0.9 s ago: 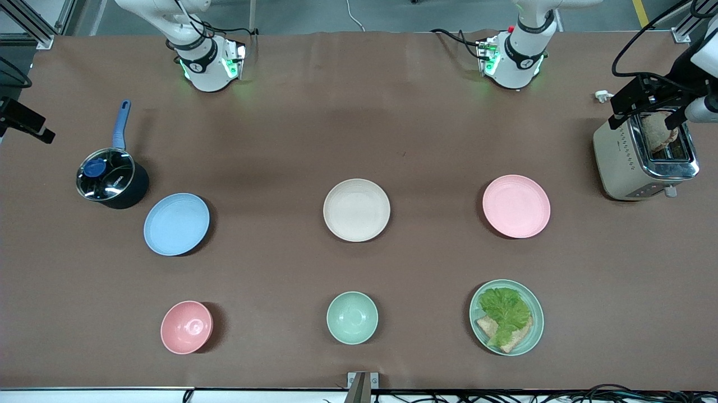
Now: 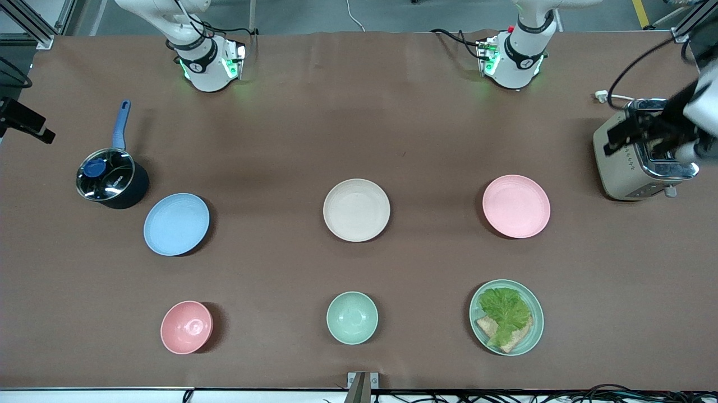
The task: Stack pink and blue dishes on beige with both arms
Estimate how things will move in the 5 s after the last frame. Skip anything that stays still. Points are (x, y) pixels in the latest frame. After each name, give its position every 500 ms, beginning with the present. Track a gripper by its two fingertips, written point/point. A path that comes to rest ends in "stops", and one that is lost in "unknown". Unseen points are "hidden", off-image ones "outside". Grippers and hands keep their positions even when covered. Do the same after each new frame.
pink plate: (516, 206) (516, 206) (516, 206) (515, 206) (506, 212) (443, 203) (402, 202) (377, 206) (359, 208) stops
blue plate: (176, 224) (176, 224) (176, 224) (176, 224) (176, 224) (173, 227) (201, 226) (242, 223) (293, 216) (346, 203) (361, 200)
robot's left gripper: (608, 151)/(653, 151) (577, 194)/(610, 201) (546, 204)/(571, 212) (535, 214)/(548, 218) (540, 222)/(541, 223) (476, 209)/(477, 209) (404, 201)/(406, 201) (390, 205)/(392, 205) (390, 209)/(413, 209) (463, 218)/(498, 218) (525, 200)/(566, 202)
robot's right gripper: (6, 134)/(51, 139) (48, 194)/(85, 194) (88, 230)/(114, 223) (129, 232)/(147, 224) (146, 227)/(157, 223) (151, 227)/(153, 226) (125, 223)/(126, 222) (180, 217)/(182, 218) (263, 209)/(265, 209) (329, 192)/(330, 192) (332, 192)/(334, 192)

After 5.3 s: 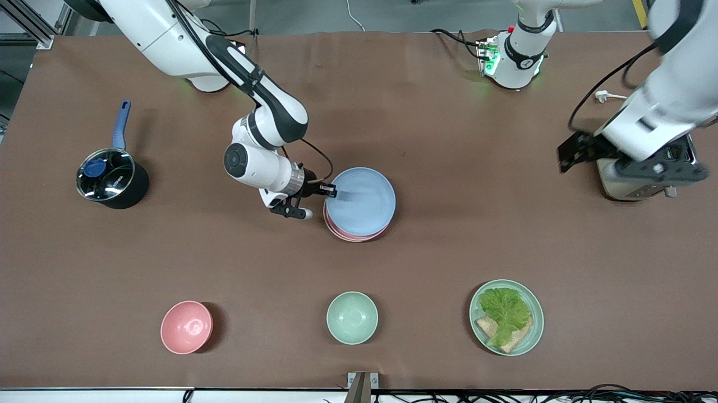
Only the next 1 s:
robot's left gripper: (564, 169)/(610, 172) (629, 127)/(681, 129) (630, 124)/(682, 126)
robot's right gripper: (333, 194)/(336, 194) (312, 202)/(330, 203) (200, 199)/(235, 201)

